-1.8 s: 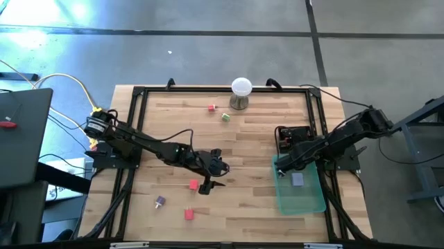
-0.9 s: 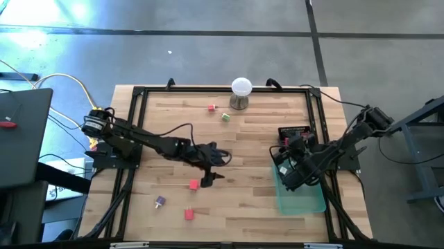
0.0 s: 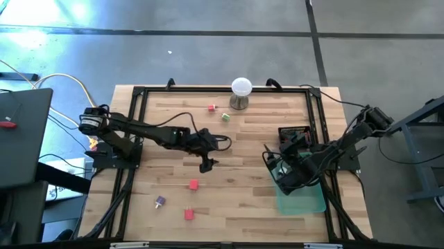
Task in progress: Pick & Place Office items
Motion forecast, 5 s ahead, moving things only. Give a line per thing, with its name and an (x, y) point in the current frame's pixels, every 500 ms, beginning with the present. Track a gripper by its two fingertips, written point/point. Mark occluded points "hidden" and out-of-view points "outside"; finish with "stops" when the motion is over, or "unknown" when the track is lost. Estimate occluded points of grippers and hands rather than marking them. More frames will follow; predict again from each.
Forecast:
robot's left gripper: (217, 146)/(219, 161) (208, 112)/(209, 126) (211, 101)/(214, 114) (210, 100)/(214, 113) (209, 99)/(214, 111) (209, 100)/(214, 112) (211, 104)/(215, 116) (214, 103)/(218, 115) (212, 108)/(215, 117) (214, 114)/(215, 118) (212, 118)/(214, 123)
robot's right gripper: (264, 144)/(278, 132) (257, 150)/(270, 138) (256, 152)/(268, 139) (255, 155)/(267, 141) (255, 154)/(267, 141) (255, 152)/(267, 140) (254, 153)/(265, 141) stops

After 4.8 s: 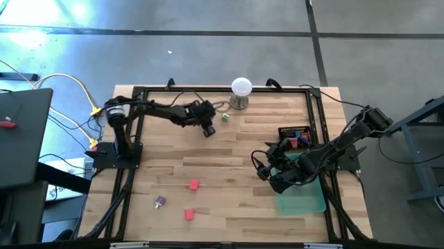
small red block with peg: hidden (216, 140) (220, 164) (226, 177) (236, 176) (239, 177) (240, 179) (243, 183) (268, 178) hidden hidden
robot's left gripper: (209, 116)/(211, 121) (221, 137)/(222, 143) (226, 170)/(225, 175) (232, 180)/(231, 185) (241, 178)/(240, 182) (244, 180)/(242, 184) (244, 179)/(242, 184) (243, 179)/(238, 186) (242, 179)/(237, 187) (244, 176)/(239, 185) (244, 175)/(239, 184)
robot's right gripper: (254, 156)/(265, 143) (251, 159)/(261, 145) (245, 188)/(247, 168) (238, 185)/(240, 166) (233, 187)/(233, 168) (234, 187)/(233, 174) (234, 183)/(233, 177) (241, 186)/(241, 179) (265, 179)/(267, 174) (289, 176)/(293, 171) (303, 171)/(307, 167)

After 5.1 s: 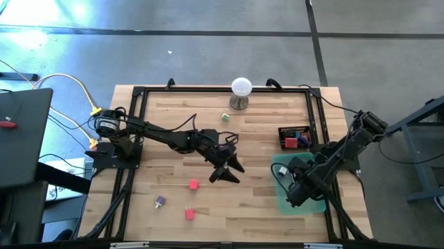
robot's left gripper: (245, 173)/(240, 183) (245, 168)/(241, 177) (244, 168)/(241, 177) (244, 168)/(241, 177) (243, 163)/(241, 172) (244, 163)/(241, 172) (244, 163)/(241, 172) (244, 163)/(241, 172) (243, 165)/(240, 174) (244, 161)/(241, 170) (243, 160)/(238, 170)
robot's right gripper: (303, 172)/(307, 167) (305, 171)/(308, 167) (303, 174)/(306, 169) (302, 176)/(305, 171) (304, 173)/(307, 169) (302, 169)/(306, 164) (300, 165)/(304, 162) (300, 165)/(304, 162) (295, 167)/(300, 163) (289, 165)/(296, 159) (281, 157)/(288, 151)

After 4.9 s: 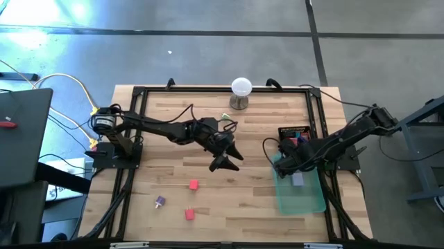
robot's left gripper: (243, 161)/(239, 171) (233, 154)/(228, 167) (194, 154)/(194, 167) (188, 166)/(192, 178) (190, 175)/(185, 187) (195, 176)/(184, 184) (200, 182)/(188, 186) (198, 183)/(187, 187) (198, 183)/(187, 187) (195, 185)/(188, 187) (197, 177)/(192, 180)
robot's right gripper: (284, 160)/(291, 154) (265, 156)/(271, 149) (251, 160)/(256, 152) stops

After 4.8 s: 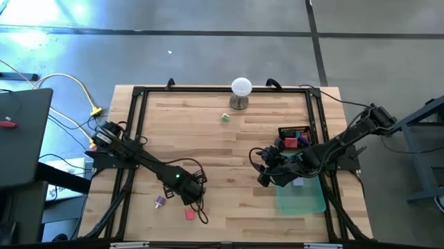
large red block with peg: hidden (200, 175) (211, 162) (219, 156) (223, 153) (225, 153) (227, 152) (228, 149) (229, 146) (230, 146) (234, 147)
robot's left gripper: (195, 183)/(189, 186) (202, 170)/(198, 173) (212, 155)/(210, 159) (219, 148)/(219, 152) (224, 146)/(224, 150) (224, 145)/(224, 149) (227, 145)/(227, 150) (228, 140)/(228, 145) (229, 141)/(230, 146) (229, 141)/(230, 146) (230, 144)/(230, 150)
robot's right gripper: (251, 162)/(256, 153) (242, 167)/(246, 159) (228, 171)/(231, 162) (225, 163)/(229, 155) (223, 160)/(227, 151) (224, 161)/(230, 149) (223, 160)/(229, 147) (222, 155)/(229, 143) (223, 151)/(228, 142) stops

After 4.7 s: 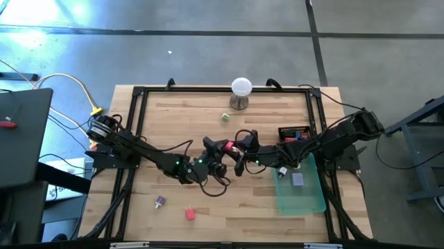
large red block with peg: (230, 147) (237, 148) (245, 149) (260, 157) (278, 170) (289, 178) hidden hidden hidden hidden hidden
robot's left gripper: (230, 141)/(230, 146) (229, 148)/(229, 153) (228, 156)/(229, 162) (225, 158)/(224, 167) (219, 157)/(219, 165) (219, 155)/(219, 163) (220, 155)/(220, 163) (220, 155)/(220, 163) (220, 155)/(221, 163) (220, 159)/(219, 168) (220, 147)/(220, 156)
robot's right gripper: (224, 149)/(227, 143) (225, 148)/(228, 142) (236, 150)/(239, 144) (259, 163)/(261, 156) (281, 181)/(284, 175) (290, 182)/(293, 177) (286, 184)/(289, 179) (283, 183)/(288, 177) (283, 184)/(292, 172) (285, 175)/(294, 162) (267, 168)/(276, 154)

